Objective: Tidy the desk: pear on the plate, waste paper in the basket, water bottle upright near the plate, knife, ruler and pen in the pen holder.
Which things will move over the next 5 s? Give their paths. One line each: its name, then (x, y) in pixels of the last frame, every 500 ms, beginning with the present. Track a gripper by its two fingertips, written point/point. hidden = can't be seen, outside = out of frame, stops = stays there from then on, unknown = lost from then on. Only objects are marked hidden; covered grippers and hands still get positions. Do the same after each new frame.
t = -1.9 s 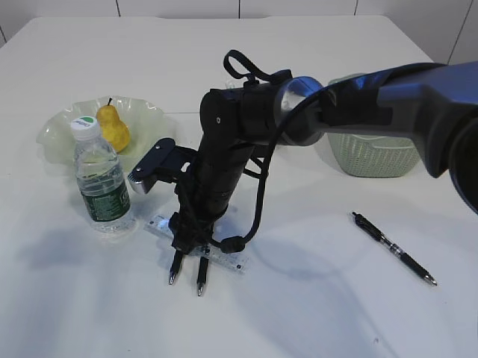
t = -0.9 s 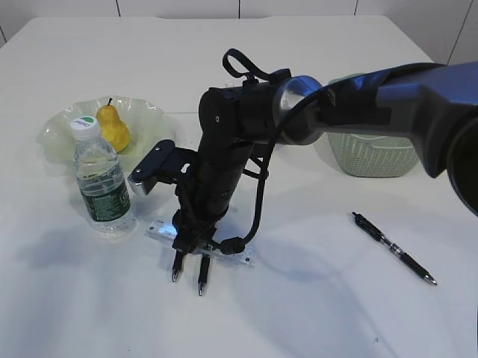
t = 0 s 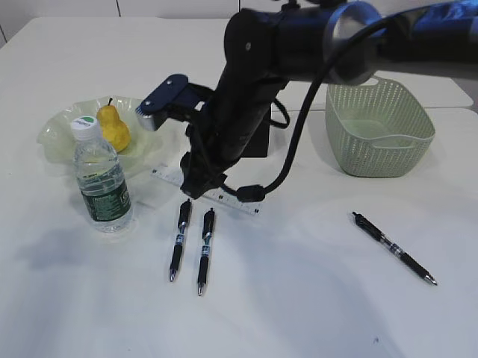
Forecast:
clear plastic ruler: (206, 190) (258, 106) (260, 67) (255, 48) (251, 46) (248, 66) (248, 81) (248, 96) (249, 109) stops
robot's right gripper: (194, 189)/(203, 175) (245, 102)/(257, 92) (250, 59)/(264, 51) (255, 46)/(271, 41) (246, 36)/(261, 33) (245, 57)/(259, 56) (243, 74)/(258, 73) (240, 78)/(254, 78) (238, 79)/(255, 79) (231, 70)/(249, 70) (223, 37)/(243, 35)

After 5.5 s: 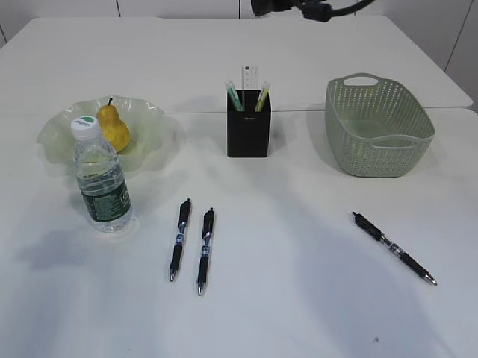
black pen: (394, 248) (394, 248) (394, 248) (394, 248) (394, 248) (394, 248) (385, 234) (365, 204) (345, 174) (318, 141) (288, 107)
robot's right gripper: (260, 7)/(283, 2) (320, 46)/(344, 37) (374, 168)/(397, 155) (378, 210)/(398, 195) (385, 226)/(404, 214) (370, 232)/(389, 222) (367, 246)/(385, 236) (371, 243)/(377, 240) (345, 189)/(351, 187) (296, 74)/(301, 74) (267, 59)/(272, 58)

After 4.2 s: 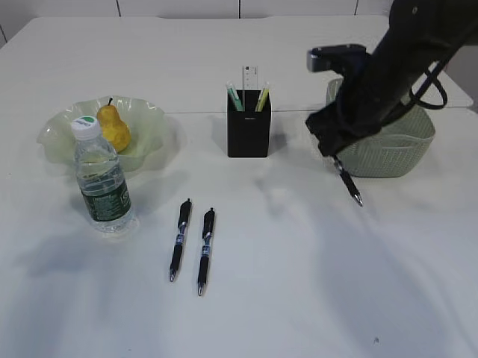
black pen: (338, 165) (308, 130) (279, 96) (253, 72) (247, 91) (241, 110) (240, 114) (240, 114) hidden hidden hidden
robot's right gripper: (325, 147)/(330, 146) (287, 64)/(292, 63) (259, 52)/(264, 52) (250, 52)/(255, 51) (246, 61)/(253, 60) (239, 66)/(253, 64) (248, 69)/(263, 67) (242, 29)/(261, 25) (233, 111)/(255, 104) (205, 167)/(230, 166) (195, 208)/(219, 209)

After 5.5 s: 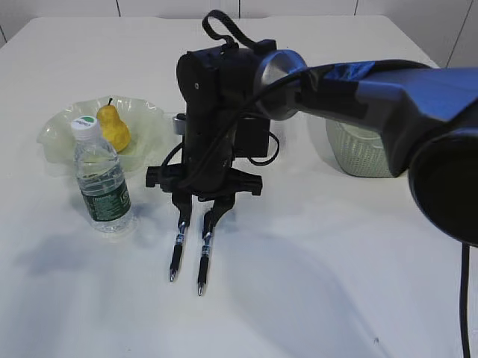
black pen: (206, 251) (206, 251) (207, 251) (210, 250) (210, 244) (233, 229) (269, 210) (351, 213) (326, 141) (286, 73) (255, 56)
robot's right gripper: (188, 218)/(210, 219) (196, 233)/(218, 233) (202, 233)/(223, 233) (208, 233)/(217, 233) (208, 231)/(214, 231) (201, 200)/(207, 200) (255, 190)/(261, 188) (341, 205)/(348, 203) (324, 128)/(330, 126) (282, 53)/(287, 53) (250, 40)/(255, 38)

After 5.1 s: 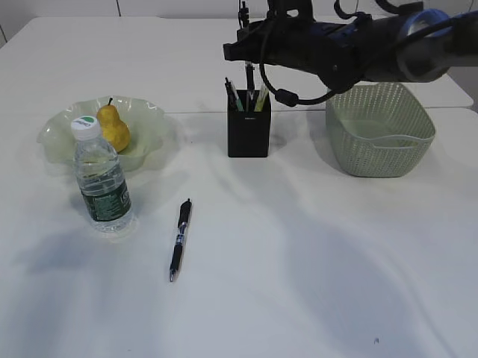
black pen: (248, 55) (249, 76) (247, 95) (244, 113) (243, 114) (243, 114) (243, 114) (243, 114) (243, 114) hidden hidden
robot's right gripper: (246, 37)/(251, 36) (249, 57)/(254, 56) (246, 68)/(258, 65) (251, 60)/(268, 57) (280, 54)/(299, 48) (286, 73)/(308, 70) (280, 56)/(306, 63) (207, 98)/(235, 105) (163, 143)/(190, 147) (159, 175)/(183, 177) (164, 202)/(187, 203)

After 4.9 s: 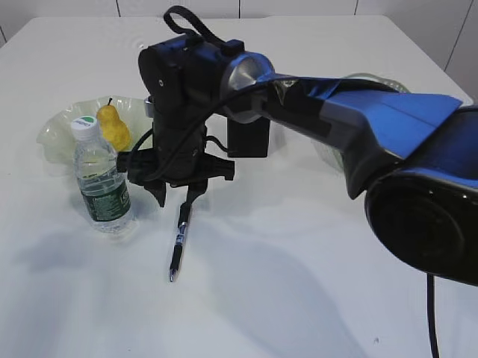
black pen: (180, 239) (180, 239) (180, 239) (180, 239) (174, 230) (172, 218) (211, 222) (293, 209) (374, 202) (400, 168) (326, 75)
robot's right gripper: (164, 198)/(187, 200) (169, 219)/(191, 219) (172, 225)/(194, 225) (175, 225)/(190, 225) (173, 226)/(180, 226) (162, 202)/(169, 202) (205, 213)/(212, 211) (291, 197)/(296, 195) (404, 209)/(411, 208) (391, 159)/(398, 159) (323, 49)/(329, 48)

